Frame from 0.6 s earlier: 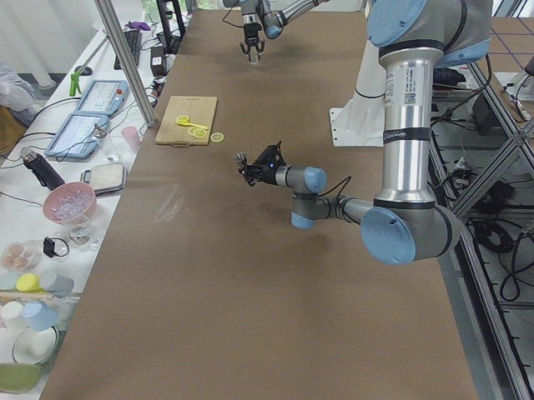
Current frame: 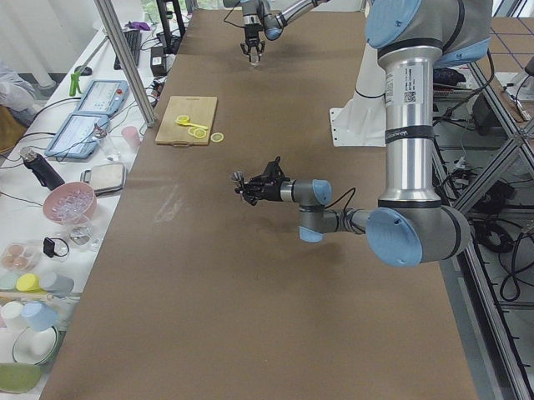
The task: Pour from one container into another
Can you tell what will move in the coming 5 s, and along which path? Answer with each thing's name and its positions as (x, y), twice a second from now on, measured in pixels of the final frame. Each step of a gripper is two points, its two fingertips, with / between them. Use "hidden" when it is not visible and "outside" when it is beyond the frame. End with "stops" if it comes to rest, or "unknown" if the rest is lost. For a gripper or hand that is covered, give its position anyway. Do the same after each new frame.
metal jigger: (239, 185) (243, 194) (246, 204) (249, 213) (255, 214) stops
robot's left gripper: (235, 190)/(238, 186) (239, 202)/(241, 198) (241, 215)/(242, 210) (246, 217)/(246, 213) (251, 218)/(251, 213) (253, 222)/(254, 206) (256, 220)/(257, 201) (259, 215)/(260, 195) (261, 209)/(263, 189) (272, 187)/(275, 170) (272, 167)/(275, 149)
robot's right gripper: (259, 64)/(251, 65) (259, 64)/(252, 65) (260, 64)/(252, 65) (260, 64)/(252, 65) (261, 64)/(252, 65) (263, 62)/(250, 64) (264, 61)/(249, 63) (257, 61)/(241, 62) (239, 58)/(223, 55) (226, 53)/(214, 47) (223, 40)/(215, 32)

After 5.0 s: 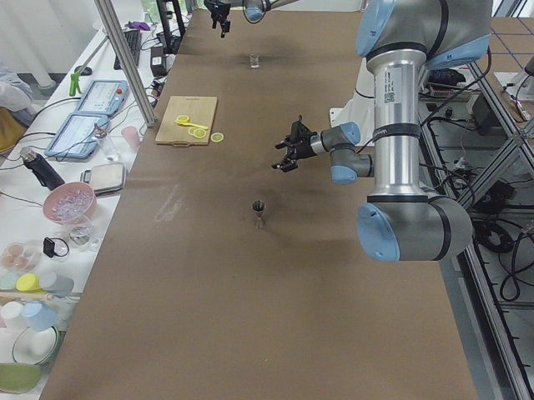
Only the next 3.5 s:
robot's left gripper: (272, 167)/(276, 149) (247, 173)/(248, 153) (232, 211)/(225, 189) (234, 238)/(224, 215) (239, 292)/(238, 262) (254, 306)/(253, 274) (257, 317)/(257, 283) (256, 317)/(256, 284)
robot's right gripper: (223, 40)/(215, 32) (234, 30)/(229, 22) (244, 18)/(243, 10) (254, 6)/outside (263, 8)/(264, 2) stops

